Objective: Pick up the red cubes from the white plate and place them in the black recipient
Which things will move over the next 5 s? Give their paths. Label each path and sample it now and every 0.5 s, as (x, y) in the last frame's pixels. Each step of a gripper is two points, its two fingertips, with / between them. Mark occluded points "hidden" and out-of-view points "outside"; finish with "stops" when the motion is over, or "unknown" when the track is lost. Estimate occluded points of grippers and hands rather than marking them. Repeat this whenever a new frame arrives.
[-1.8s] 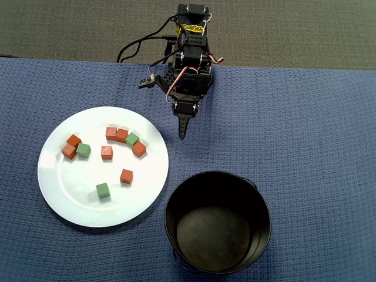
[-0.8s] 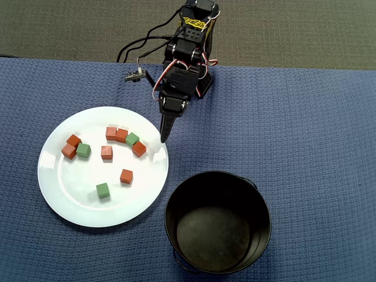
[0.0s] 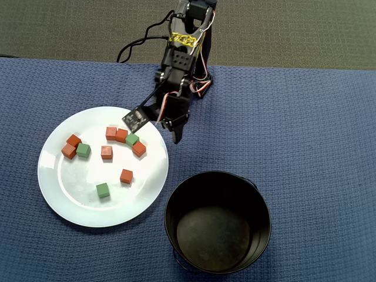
red cube: (139, 149) (139, 149) (139, 149) (137, 148) (135, 145) (144, 145) (178, 174) (202, 219) stops
green cube: (132, 139) (132, 139) (132, 140) (128, 142) (122, 143) (121, 143) (121, 143) (121, 143) (121, 143) hidden hidden
gripper: (166, 132)/(171, 139) (148, 133)/(154, 140) (142, 140)/(148, 146) (133, 143)/(140, 150) (131, 144)/(132, 145) (138, 137)/(138, 138) (174, 170)/(175, 171) (194, 180)/(204, 197) (135, 151)/(138, 161) (128, 160)/(126, 169) (127, 169)/(124, 179)

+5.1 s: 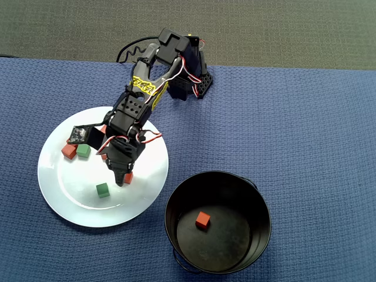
red cube: (126, 176) (126, 176) (146, 176) (165, 177) (202, 198) (233, 215) (237, 213) stops
red cube: (106, 152) (106, 152) (106, 152) (106, 152) (106, 152) (106, 152) (106, 152) (106, 152) (106, 152) (106, 151) (114, 153)
gripper: (126, 169)/(124, 179) (124, 172)/(122, 180) (125, 171)/(124, 173) (127, 165)/(126, 166) (205, 188)/(205, 190) (149, 159)/(148, 171) (97, 141)/(97, 155) (98, 142)/(99, 155) (101, 144)/(103, 154) (102, 147)/(102, 152) (99, 147)/(99, 149)

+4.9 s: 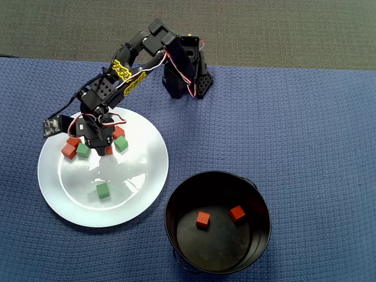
red cube: (106, 149) (144, 173) (176, 197) (190, 215) (187, 218) stops
red cube: hidden hidden (106, 132) (106, 132) (106, 132) (106, 132) (106, 132) (106, 132) (106, 132) (104, 133) (109, 150)
gripper: (100, 147)/(100, 149) (113, 159)/(113, 161) (189, 195)/(190, 197) (136, 157)/(139, 169) (97, 135)/(96, 145) (95, 127)/(89, 135) (98, 123)/(92, 131) (104, 124)/(99, 133) (108, 130)/(104, 137) (110, 132)/(109, 134) (104, 143)/(103, 144)

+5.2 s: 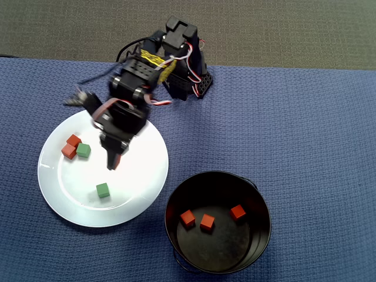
red cube: (114, 161) (184, 193) (200, 247) stops
red cube: hidden (118, 133) (118, 133) (118, 133) (118, 133) (118, 133) (119, 133) (119, 131) (103, 131) (146, 186) (207, 229)
gripper: (117, 162)/(116, 164) (187, 194)/(187, 196) (140, 173)/(138, 184) (99, 128)/(94, 138) (111, 128)/(108, 138) (114, 128)/(109, 134) (118, 131)/(113, 138) (121, 135)/(120, 136) (107, 131)/(106, 133) (127, 186)/(126, 187) (217, 214)/(218, 216)

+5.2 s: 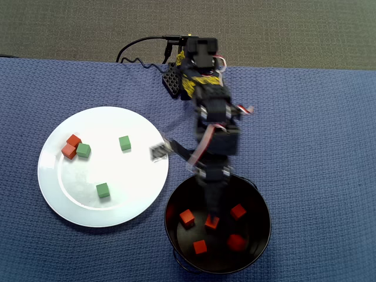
red cube: (74, 141) (74, 141) (74, 141) (74, 141) (75, 141) (79, 143) (87, 150) (95, 157) (138, 192) (190, 235) (221, 260)
gripper: (210, 207)/(214, 221) (89, 155)/(82, 165) (73, 134)/(63, 143) (75, 133)/(66, 142) (75, 136)/(68, 142) (78, 139)/(73, 144) (80, 139)/(79, 140) (86, 150)/(85, 151) (165, 202)/(164, 203) (191, 203)/(194, 216) (70, 139)/(60, 146)

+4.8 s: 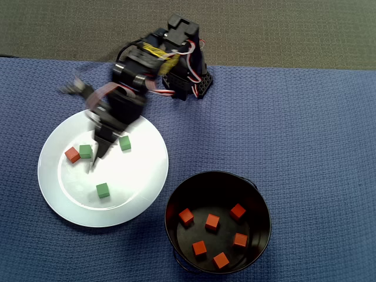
red cube: (240, 240) (240, 240) (240, 240) (240, 240) (240, 240) (240, 240) (240, 240) (240, 240) (240, 240) (240, 240) (246, 233)
red cube: (72, 155) (72, 155) (72, 155) (72, 155) (72, 155) (72, 155) (73, 156) (75, 155) (85, 158) (168, 198) (231, 254)
gripper: (108, 166)/(101, 176) (57, 134)/(47, 144) (62, 140)/(50, 147) (69, 147)/(56, 153) (73, 154)/(61, 161) (75, 156)/(69, 160) (76, 156)/(70, 159) (77, 157)/(76, 159) (70, 154)/(68, 155) (149, 209)/(149, 210) (225, 215)/(231, 228)

